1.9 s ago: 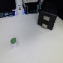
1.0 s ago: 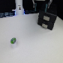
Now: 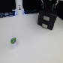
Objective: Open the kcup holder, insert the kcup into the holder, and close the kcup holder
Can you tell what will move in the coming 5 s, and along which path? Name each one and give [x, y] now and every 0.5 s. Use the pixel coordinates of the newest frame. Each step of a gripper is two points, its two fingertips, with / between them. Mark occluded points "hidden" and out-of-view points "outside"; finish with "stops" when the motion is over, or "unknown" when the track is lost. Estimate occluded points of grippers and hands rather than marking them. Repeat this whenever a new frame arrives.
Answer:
black k-cup holder drawer with silver handle: [47, 16] [47, 16] [47, 16] [47, 16] [47, 16] [47, 16] [47, 17] [47, 19] [46, 20] [46, 22] [46, 23]
robot gripper with teal finger pads: [43, 8]/[52, 11] [44, 12]/[52, 14] [44, 15]/[51, 17] [44, 17]/[51, 20] [43, 18]/[51, 21] [44, 19]/[50, 21] [43, 21]/[49, 23] [42, 24]/[49, 26] [41, 26]/[48, 28] [40, 28]/[48, 31] [40, 29]/[48, 33]

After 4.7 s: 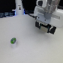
robot gripper with teal finger pads: [40, 29]/[48, 32] [39, 30]/[48, 33] [38, 29]/[47, 33] [35, 26]/[45, 32] [32, 25]/[39, 35] [27, 27]/[31, 38] [23, 29]/[24, 40] [17, 33]/[17, 44] [14, 37]/[13, 47] [13, 39]/[13, 49] [13, 40]/[13, 49]

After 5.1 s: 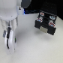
white k-cup with green lid: [14, 43] [16, 38] [19, 33] [25, 25] [32, 18] [38, 14] [43, 11] [46, 11] [47, 12] [47, 14] [47, 16]
robot gripper with teal finger pads: [13, 40]/[13, 49] [16, 35]/[16, 42] [19, 30]/[19, 36] [24, 22]/[26, 28] [31, 15]/[35, 20] [36, 11]/[41, 15] [41, 10]/[46, 12] [44, 10]/[49, 11] [45, 11]/[50, 13] [45, 13]/[50, 15] [45, 15]/[50, 17]

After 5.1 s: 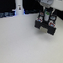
white k-cup with green lid: [47, 16] [46, 19] [46, 20] [46, 20] [46, 20] [46, 20] [46, 20] hidden hidden hidden hidden
black k-cup holder drawer with silver handle: [46, 23] [46, 23] [46, 23] [46, 23] [46, 23] [46, 23] [46, 23] [46, 23] [46, 22] [46, 21] [47, 19]
robot gripper with teal finger pads: [45, 15]/[49, 17] [44, 18]/[49, 19] [44, 19]/[49, 20] [43, 18]/[50, 20] [42, 18]/[51, 20] [42, 21]/[53, 25] [42, 26]/[54, 31] [41, 29]/[51, 32] [39, 30]/[49, 32] [40, 30]/[49, 30] [43, 28]/[50, 27]

